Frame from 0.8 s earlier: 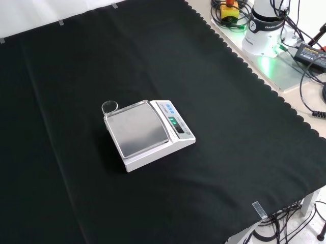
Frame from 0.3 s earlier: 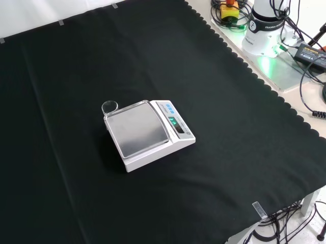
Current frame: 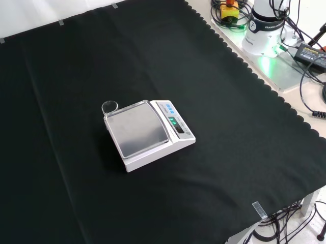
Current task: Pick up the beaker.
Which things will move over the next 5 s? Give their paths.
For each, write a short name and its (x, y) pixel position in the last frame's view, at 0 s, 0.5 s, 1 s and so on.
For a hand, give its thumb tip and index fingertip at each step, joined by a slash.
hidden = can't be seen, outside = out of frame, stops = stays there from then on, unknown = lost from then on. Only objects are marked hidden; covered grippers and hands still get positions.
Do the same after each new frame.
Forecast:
white five-fingered robot hand: outside outside outside (148, 43)/(105, 36) (142, 62)/(101, 59) (137, 80)/(96, 81) (133, 91)/(94, 94) (133, 96)/(97, 99) (133, 100)/(98, 102) (132, 100)/(97, 101) (125, 105)/(92, 108)

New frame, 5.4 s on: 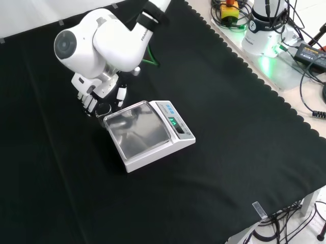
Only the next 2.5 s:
clear glass beaker: (105, 115) (109, 114) (110, 110) (108, 103) (108, 95) (110, 90)
white five-fingered robot hand: (118, 110)/(91, 115) (122, 111)/(95, 117) (123, 108)/(98, 112) (121, 101)/(95, 104) (122, 94)/(95, 96) (125, 90)/(97, 92)

